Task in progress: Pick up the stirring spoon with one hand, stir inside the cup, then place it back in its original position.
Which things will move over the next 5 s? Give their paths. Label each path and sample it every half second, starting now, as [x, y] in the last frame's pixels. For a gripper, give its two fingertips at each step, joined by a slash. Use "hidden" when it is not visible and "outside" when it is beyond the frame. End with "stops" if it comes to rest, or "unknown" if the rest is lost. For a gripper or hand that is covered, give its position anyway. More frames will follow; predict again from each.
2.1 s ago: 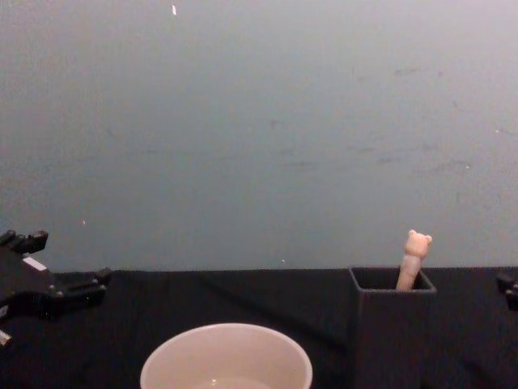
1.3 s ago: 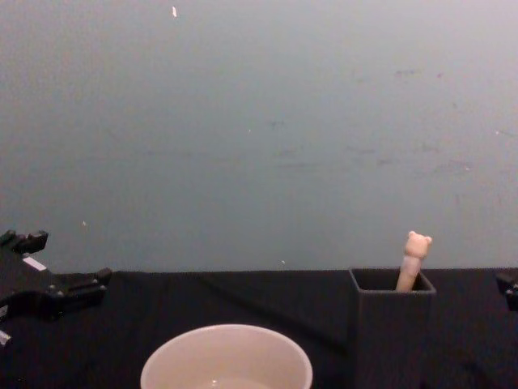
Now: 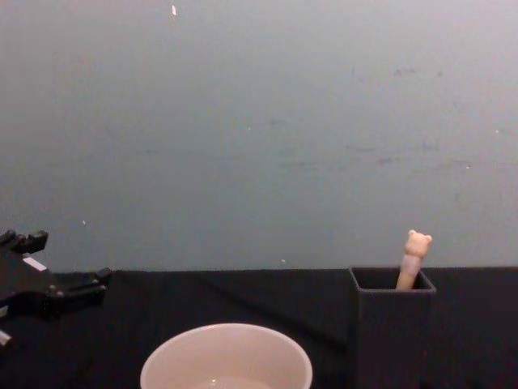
metal spoon with beige bear handle: [395, 319] [395, 319] [395, 319] [395, 319] [395, 319] [395, 319] [395, 319] [395, 319] [396, 319] [398, 310] [403, 266]
robot's right gripper: outside [490, 267]/outside [430, 271]/[477, 243] [395, 268]/[442, 245] [386, 264]/[434, 244] [387, 263]/[435, 244] [390, 262]/[432, 244] [401, 257]/[422, 249] [408, 255]/[419, 251] [408, 255]/[419, 251] [421, 200]/[432, 197]

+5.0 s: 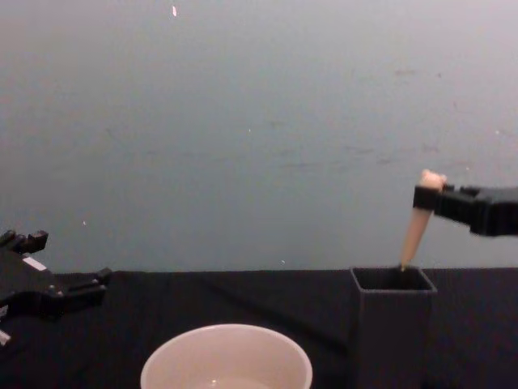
metal spoon with beige bear handle: [403, 266] [380, 202] [336, 179] [289, 260] [264, 318] [225, 341] [218, 330] [239, 315] [277, 332] [247, 355] [216, 342]
robot's right gripper: [421, 200]/[432, 197] [434, 97]/[444, 98] [359, 99]/[370, 98] [302, 189]/[313, 183] [271, 246]/[282, 238] [227, 275]/[239, 265] [197, 264]/[210, 255] [233, 242]/[245, 235] [273, 262]/[284, 254] [256, 281]/[267, 271] [207, 276]/[220, 267]

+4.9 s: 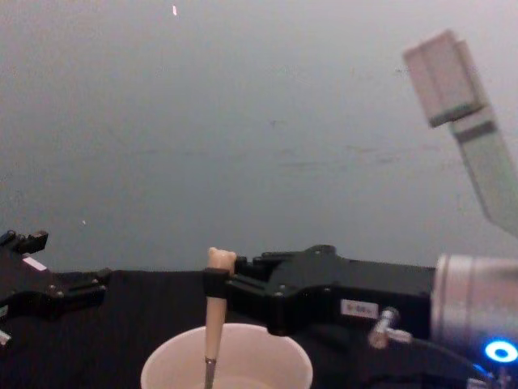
metal spoon with beige bear handle: [212, 349] [233, 314] [271, 308] [255, 337] [227, 342] [203, 327] [244, 308] [251, 312] [219, 317] [236, 288] [271, 238]
robot's right gripper: [212, 279]/[225, 269] [220, 249]/[233, 243] [273, 237]/[285, 231] [262, 265]/[273, 258] [210, 276]/[223, 268] [197, 258]/[211, 251] [249, 234]/[261, 229] [256, 247]/[269, 241] [218, 243]/[232, 237] [238, 213]/[251, 210] [283, 160]/[296, 160]

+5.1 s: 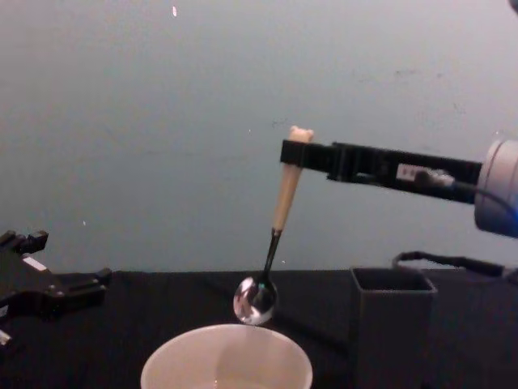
metal spoon with beige bear handle: [278, 228] [337, 197] [397, 166] [418, 193] [413, 239] [402, 284] [396, 312] [395, 319] stops
robot's right gripper: [292, 151]/[304, 151] [344, 101]/[356, 105] [427, 81]/[437, 85] [444, 120]/[455, 122] [430, 172]/[442, 172] [415, 216]/[426, 214] [408, 248]/[419, 247] [408, 255]/[419, 253] stops

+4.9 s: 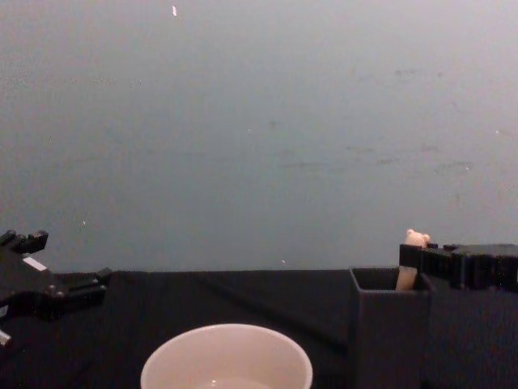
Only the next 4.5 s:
robot's right gripper: [408, 255]/[419, 253] [395, 257]/[426, 251] [387, 259]/[436, 250] [389, 251]/[439, 243] [433, 157]/[497, 148] [465, 288]/outside [466, 316]/outside [466, 314]/outside stops

